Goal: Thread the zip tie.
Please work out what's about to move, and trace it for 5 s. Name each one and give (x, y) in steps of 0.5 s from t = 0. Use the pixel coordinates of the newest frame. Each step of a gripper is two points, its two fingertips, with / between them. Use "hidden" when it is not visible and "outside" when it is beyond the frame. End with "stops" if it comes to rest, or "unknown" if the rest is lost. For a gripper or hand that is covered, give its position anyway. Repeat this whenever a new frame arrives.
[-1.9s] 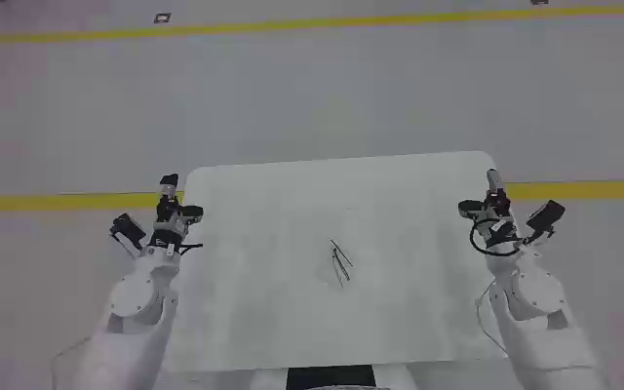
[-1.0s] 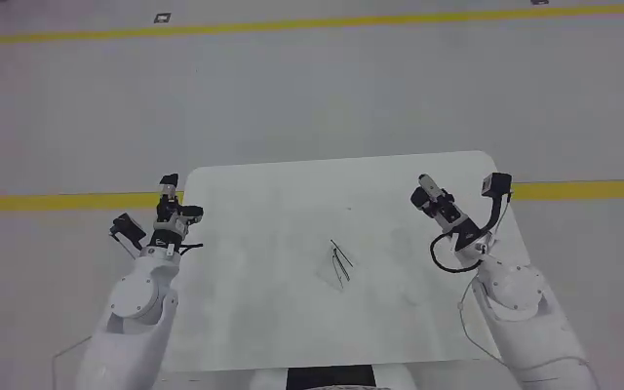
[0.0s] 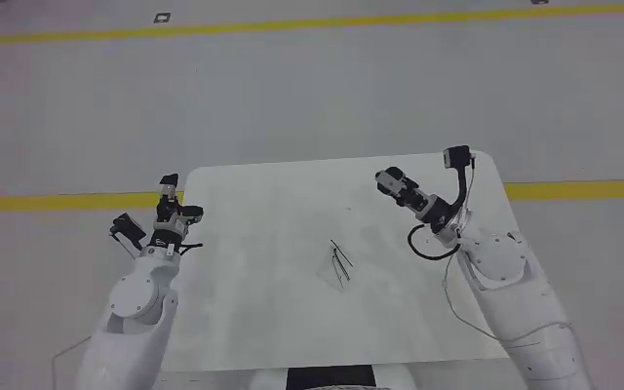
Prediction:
robot's right gripper: (372, 177)/(375, 177) (359, 190)/(364, 185) (328, 181)/(334, 175) (317, 191)/(325, 183) (298, 246)/(319, 220) (303, 268)/(327, 233) (314, 277)/(341, 229) (314, 295)/(336, 240) (299, 295)/(329, 247) (292, 289)/(327, 248) (296, 290)/(336, 257)

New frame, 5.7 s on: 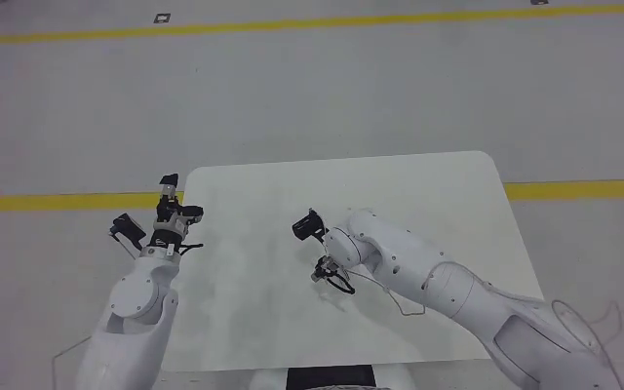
robot's right gripper: (302, 282)/(343, 250) (299, 282)/(339, 249) (297, 280)/(337, 248) (297, 280)/(337, 248) (298, 280)/(339, 249) (309, 276)/(332, 258) (317, 272)/(331, 261) (323, 270)/(330, 264) stops

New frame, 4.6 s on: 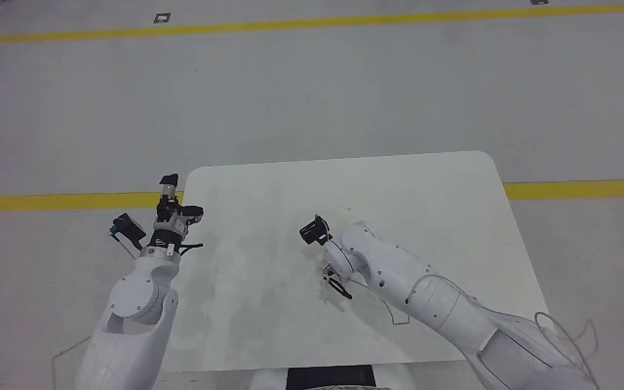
black zip tie: (337, 270) (336, 270) (335, 270) (335, 270) (335, 270) (334, 270) (332, 271) (332, 271) (332, 269) (329, 263) (315, 255)
robot's right gripper: (324, 271)/(336, 262) (325, 270)/(334, 264) (330, 267)/(330, 267) (328, 264)/(329, 264) (329, 270)/(330, 270) (326, 272)/(328, 271) (326, 275)/(328, 273) (327, 269)/(328, 269) (325, 266)/(326, 265) (324, 264)/(325, 264) (304, 251)/(304, 251)

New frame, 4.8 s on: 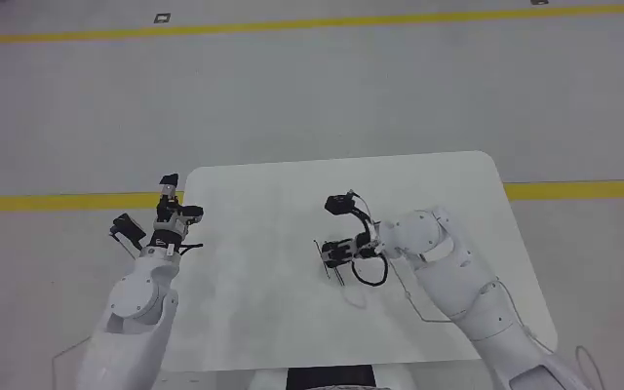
black zip tie: (323, 259) (303, 249) (297, 247) (287, 235) (277, 223) (272, 218) (264, 207) (264, 197) (264, 187) (264, 181) (265, 181)
robot's left gripper: (186, 206)/(163, 172) (186, 206)/(163, 172) (186, 206)/(163, 172) (186, 206)/(163, 172) (186, 206)/(163, 172) (186, 206)/(163, 172) (187, 208)/(167, 174) (177, 203)/(154, 170) (170, 183)/(202, 183) (175, 180)/(223, 194) (184, 182)/(236, 217)
robot's right gripper: (313, 258)/(313, 258) (294, 247)/(294, 247) (287, 247)/(287, 247) (274, 238)/(274, 238) (269, 219)/(269, 219) (266, 218)/(266, 219) (257, 201)/(257, 201) (258, 192)/(258, 193) (254, 181)/(254, 181) (255, 178)/(255, 179) (257, 176)/(257, 176)

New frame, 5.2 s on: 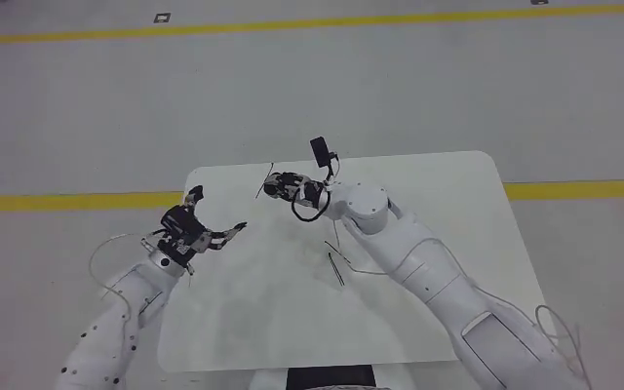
robot's left gripper: (191, 183)/(240, 225) (194, 177)/(242, 222) (196, 178)/(236, 227) (198, 179)/(238, 228) (198, 179)/(238, 228) (208, 177)/(242, 228) (208, 177)/(242, 228) (208, 177)/(242, 228) (214, 176)/(245, 228) (218, 177)/(246, 227) (223, 178)/(247, 226)
robot's right gripper: (257, 178)/(257, 179) (258, 179)/(258, 179) (262, 175)/(262, 176) (262, 175)/(263, 176) (262, 175)/(263, 176) (262, 175)/(263, 176) (262, 175)/(263, 176) (262, 175)/(263, 176) (270, 178)/(270, 178) (266, 178)/(266, 178) (263, 185)/(263, 186)

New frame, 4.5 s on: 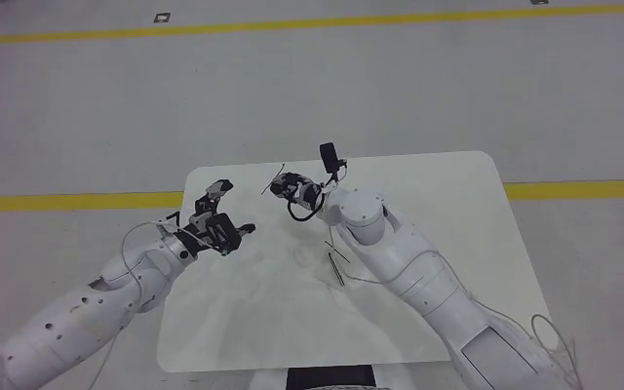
black zip tie: (273, 179) (270, 183) (268, 187) (266, 190) (264, 193) (261, 196) stops
robot's left gripper: (218, 177)/(246, 227) (223, 178)/(247, 226) (234, 189)/(246, 214) (242, 193)/(250, 211) (247, 200)/(249, 205) (245, 199)/(247, 203) (244, 202)/(244, 203) (239, 189)/(251, 219) (245, 195)/(253, 214) (249, 202)/(251, 208) (248, 201)/(250, 208)
robot's right gripper: (266, 178)/(266, 178) (263, 185)/(263, 186) (260, 186)/(260, 186) (257, 190)/(257, 191) (256, 192)/(257, 192) (253, 194)/(253, 195) stops

